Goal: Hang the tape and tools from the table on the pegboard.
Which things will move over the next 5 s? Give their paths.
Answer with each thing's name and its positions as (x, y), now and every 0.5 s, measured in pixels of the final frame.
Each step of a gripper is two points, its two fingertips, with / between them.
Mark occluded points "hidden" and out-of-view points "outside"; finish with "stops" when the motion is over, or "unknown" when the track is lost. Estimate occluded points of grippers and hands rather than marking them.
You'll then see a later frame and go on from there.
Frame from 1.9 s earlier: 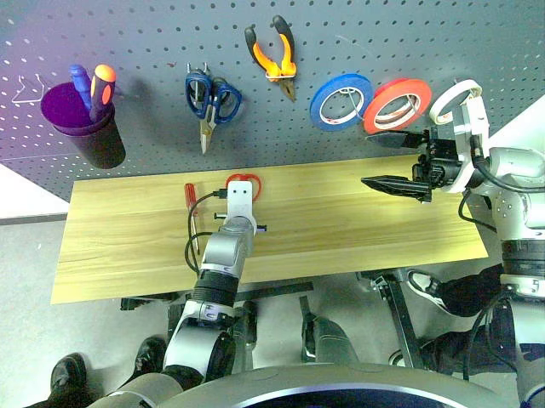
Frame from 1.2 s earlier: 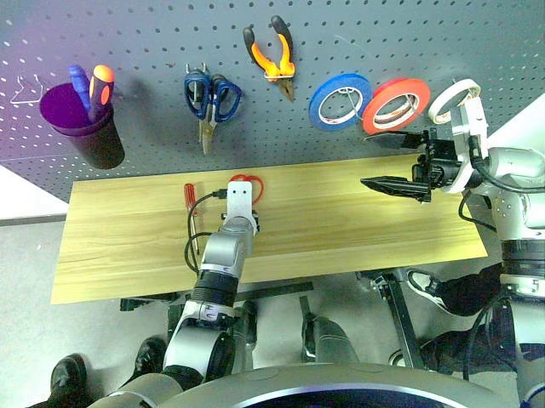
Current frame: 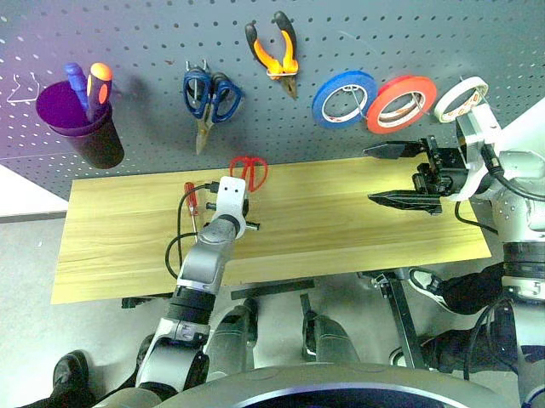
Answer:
red-handled scissors: (247, 182) (250, 193) (252, 204) (256, 192) (256, 179) (245, 168) (227, 151) (213, 137) (202, 126) (196, 117) (203, 121)
left gripper: (238, 201)/(244, 202) (239, 209)/(244, 211) (240, 217)/(244, 219) (241, 207)/(246, 210) (239, 198)/(244, 201) (228, 188)/(235, 191) (211, 172)/(218, 175) (197, 159)/(206, 163) (188, 150)/(196, 154) (182, 142)/(190, 145) (188, 146)/(197, 150)
right gripper: (363, 151)/(368, 196) (366, 148)/(370, 192) (369, 144)/(373, 187) (371, 143)/(374, 185) (373, 143)/(376, 185) (373, 145)/(376, 186) (372, 145)/(375, 185) (374, 145)/(377, 184) (383, 136)/(391, 178) (390, 134)/(404, 181) (393, 134)/(410, 181)

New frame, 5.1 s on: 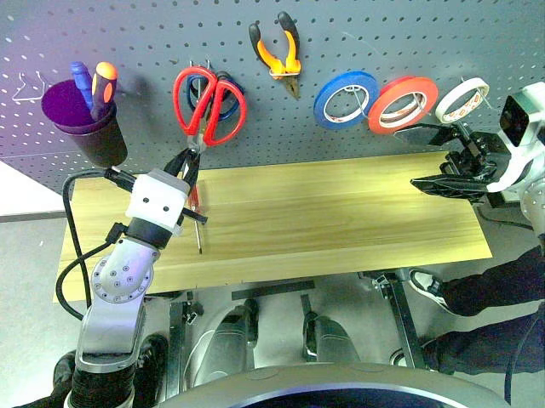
red-handled scissors: (205, 122) (216, 129) (215, 122) (210, 121) (214, 117) (215, 118) (213, 119) (211, 118) (209, 117) (209, 113) (209, 112)
left gripper: (190, 148)/(198, 151) (203, 151)/(209, 155) (204, 142)/(210, 145) (199, 140)/(207, 143) (179, 136)/(223, 156) (174, 179)/(215, 196) (170, 195)/(210, 205) (170, 195)/(210, 201) (169, 196)/(210, 196) (172, 198)/(214, 197) (174, 197)/(215, 196)
right gripper: (393, 133)/(410, 181) (394, 133)/(411, 183) (393, 142)/(412, 191) (392, 144)/(412, 191) (392, 142)/(411, 190) (392, 141)/(411, 190) (389, 145)/(410, 194) (387, 151)/(408, 200) (384, 157)/(407, 207) (381, 169)/(404, 221) (375, 175)/(395, 224)

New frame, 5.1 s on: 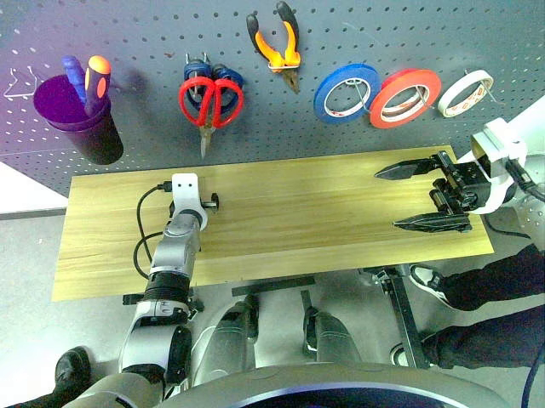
red-handled scissors: (209, 111) (208, 111) (208, 111) (207, 111) (209, 111) (211, 110) (211, 111) (216, 111) (221, 112) stops
red-handled screwdriver: (193, 212) (194, 213) (195, 213) (197, 213) (191, 209) (182, 201) (169, 184) (153, 139) (128, 83) (94, 36) hidden
left gripper: (175, 196)/(215, 196) (179, 197)/(212, 196) (185, 197)/(207, 197) (191, 198)/(202, 198) (184, 191)/(197, 191) (175, 180)/(190, 180) (159, 162)/(176, 163) (139, 118)/(161, 118) (110, 59)/(137, 60) (62, 0)/(95, 0) (39, 0)/(72, 0)
right gripper: (374, 176)/(393, 224) (372, 178)/(388, 224) (370, 177)/(386, 223) (369, 177)/(383, 221) (368, 171)/(381, 213) (368, 163)/(379, 205) (370, 158)/(380, 199) (375, 151)/(384, 190) (383, 138)/(392, 177) (397, 122)/(408, 163) (406, 123)/(421, 164)

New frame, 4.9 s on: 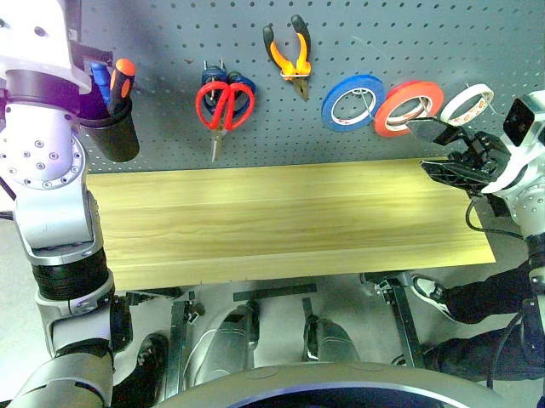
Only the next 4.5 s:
red-handled screwdriver: hidden hidden (78, 23) (94, 41) (88, 62) (86, 80) (83, 97) (90, 104) (106, 102) (117, 101)
left gripper: (38, 0)/(72, 0) (42, 0)/(73, 0) (63, 0)/(89, 0) (77, 16)/(103, 20) (71, 37)/(96, 42) (50, 60)/(94, 65) (29, 83)/(93, 88) (31, 81)/(102, 87) (46, 52)/(120, 61) (109, 48)/(175, 65)
right gripper: (406, 123)/(421, 163) (407, 123)/(424, 167) (413, 127)/(434, 175) (411, 129)/(433, 178) (410, 129)/(430, 176) (406, 131)/(425, 176) (402, 132)/(421, 176) (400, 133)/(418, 176) (397, 134)/(414, 177) (395, 134)/(412, 177)

